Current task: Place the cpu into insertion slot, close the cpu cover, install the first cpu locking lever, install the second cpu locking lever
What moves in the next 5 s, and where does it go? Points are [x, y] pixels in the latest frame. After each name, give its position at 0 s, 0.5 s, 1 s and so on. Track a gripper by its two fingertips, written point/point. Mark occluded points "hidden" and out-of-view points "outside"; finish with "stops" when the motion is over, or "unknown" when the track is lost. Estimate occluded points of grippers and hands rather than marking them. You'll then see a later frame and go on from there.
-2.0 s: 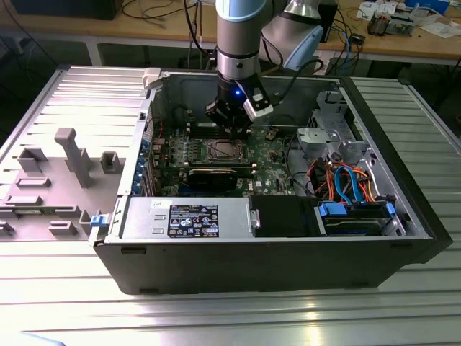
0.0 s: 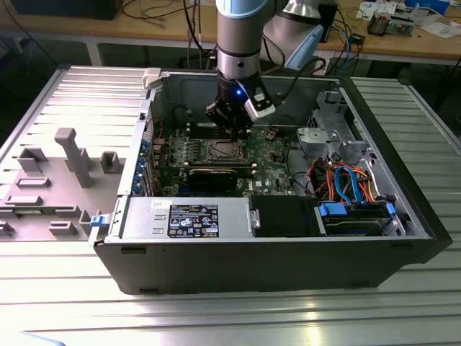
gripper: [233, 144]/[233, 144] [234, 140]/[233, 140] [234, 143]/[234, 143] [234, 143]/[234, 143] [234, 144]/[234, 144] [234, 147]/[234, 147] [235, 148]/[234, 148] [235, 148]/[234, 148] [235, 149]/[234, 149] [235, 151]/[234, 151] [235, 153]/[235, 153]

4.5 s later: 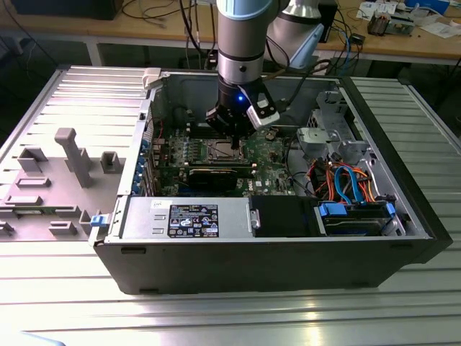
gripper: [235, 151]/[234, 151] [235, 153]/[235, 153] [235, 155]/[235, 155] [235, 157]/[235, 157] [235, 157]/[235, 157] [235, 157]/[235, 157] [236, 152]/[235, 152] [234, 152]/[234, 152] [230, 154]/[230, 154] [221, 158]/[221, 158] [218, 161]/[218, 161]

